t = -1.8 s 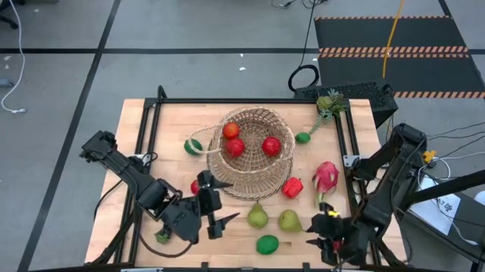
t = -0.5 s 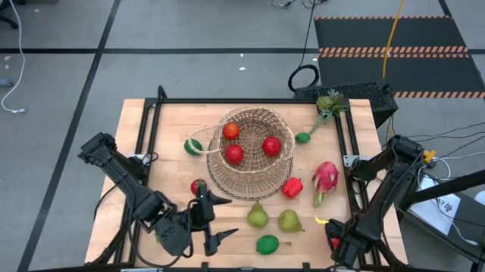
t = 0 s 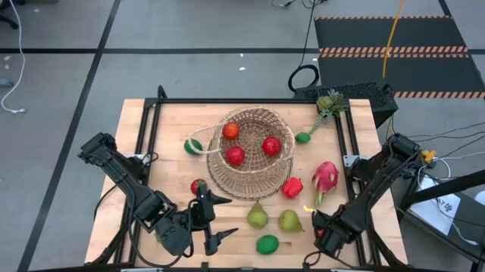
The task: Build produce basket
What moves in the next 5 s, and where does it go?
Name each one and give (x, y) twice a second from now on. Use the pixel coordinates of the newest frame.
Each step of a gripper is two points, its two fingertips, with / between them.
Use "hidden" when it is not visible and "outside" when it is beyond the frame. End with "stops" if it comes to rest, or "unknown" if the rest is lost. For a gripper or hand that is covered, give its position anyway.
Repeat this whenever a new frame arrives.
red pomegranate: (323, 233) (320, 229) (319, 231) (319, 232) (319, 232) (320, 232) (319, 233) (315, 234) (301, 236) (289, 232) (282, 222)
robot's right gripper: (336, 240)/(339, 233) (327, 237)/(330, 230) (316, 237)/(316, 228) (321, 240)/(320, 218) (321, 242)/(320, 221) (323, 239)/(322, 218) (323, 237)/(323, 220) (319, 244)/(319, 228) (304, 248)/(301, 231) (293, 243)/(293, 223) (285, 233)/(286, 212)

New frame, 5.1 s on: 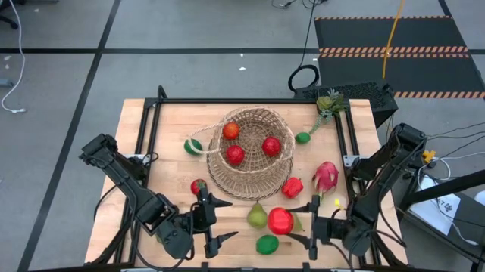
red pomegranate: (280, 221) (270, 223) (260, 216) (260, 216) (260, 216) (260, 216) (260, 216) (260, 207) (248, 174) (249, 146) (250, 152)
robot's left gripper: (233, 204)/(238, 232) (233, 203)/(239, 231) (235, 192)/(242, 219) (229, 191)/(236, 218) stops
robot's right gripper: (284, 232)/(286, 212) (274, 233)/(273, 212) (265, 225)/(264, 208) (264, 220)/(266, 212) (264, 220)/(266, 212) (264, 222)/(265, 210) (265, 224)/(265, 208) (264, 215)/(265, 194) (248, 181)/(255, 163) (248, 154)/(256, 140) (248, 159)/(255, 145)

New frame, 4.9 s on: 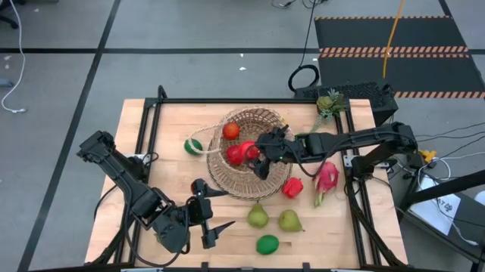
red pomegranate: (249, 150) (252, 158) (251, 157) (251, 160) (250, 161) (247, 162) (245, 163) (248, 162) stops
robot's left gripper: (229, 193)/(235, 221) (229, 193)/(235, 220) (229, 193)/(235, 220) (229, 193)/(235, 220) (229, 191)/(236, 219) (229, 191)/(236, 218) (224, 185)/(231, 210) (224, 179)/(232, 205) (225, 171)/(233, 195) (204, 182)/(216, 203) (197, 184)/(208, 202)
robot's right gripper: (248, 158)/(255, 144) (248, 162)/(255, 145) (241, 168)/(246, 150) (247, 194)/(248, 173) (272, 230)/(271, 205) (286, 238)/(284, 215) (291, 228)/(289, 206) (297, 216)/(294, 196) (296, 205)/(296, 185) stops

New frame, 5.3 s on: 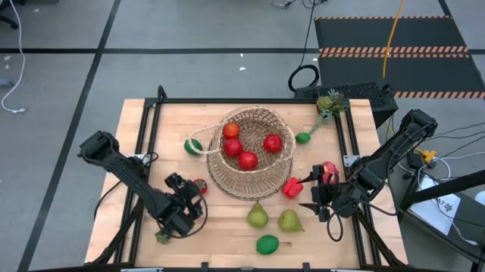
red tomato with green stem: (199, 187) (199, 187) (199, 187) (200, 188) (201, 189) (201, 189) (203, 190) (215, 191) (227, 192) (233, 188) (235, 183)
robot's left gripper: (189, 180)/(200, 197) (191, 179)/(201, 195) (195, 178)/(205, 195) (199, 176)/(209, 193) (200, 174)/(210, 190) (199, 176)/(209, 192) (200, 180)/(208, 193) (214, 184)/(219, 198) (234, 186)/(235, 204) (240, 177)/(239, 195) (244, 175)/(237, 190)

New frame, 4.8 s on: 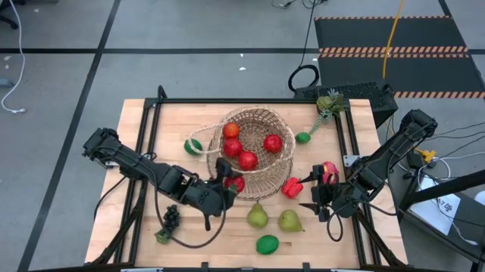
red tomato with green stem: (234, 184) (236, 182) (236, 183) (241, 183) (248, 174) (255, 165) (252, 127) (250, 126) hidden (249, 141) (249, 142)
robot's left gripper: (243, 174)/(238, 191) (245, 177)/(237, 188) (245, 177)/(237, 188) (250, 175)/(245, 192) (250, 173)/(253, 195) (258, 152)/(265, 172) (248, 117)/(259, 131) (247, 119)/(259, 131) (247, 118)/(260, 132) (256, 117)/(268, 133) (246, 134)/(255, 152)

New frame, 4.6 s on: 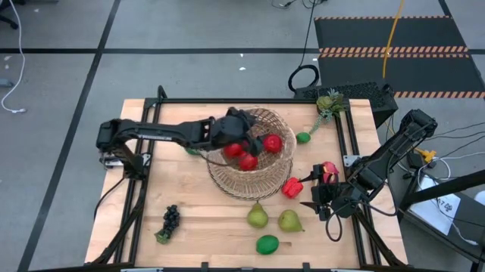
robot's left gripper: (256, 118)/(268, 134) (242, 140)/(251, 158) (238, 162)/(243, 178) (234, 173)/(239, 187) (234, 184)/(238, 200) (232, 190)/(235, 206) stops
robot's right gripper: (300, 202)/(298, 182) (300, 204)/(299, 184) (299, 232)/(298, 214) (306, 249)/(307, 232) (302, 243)/(303, 225) (300, 242)/(303, 225) (301, 237)/(303, 228) (301, 234)/(302, 230) (301, 232)/(301, 229) (300, 229)/(300, 229) (302, 223)/(302, 223)

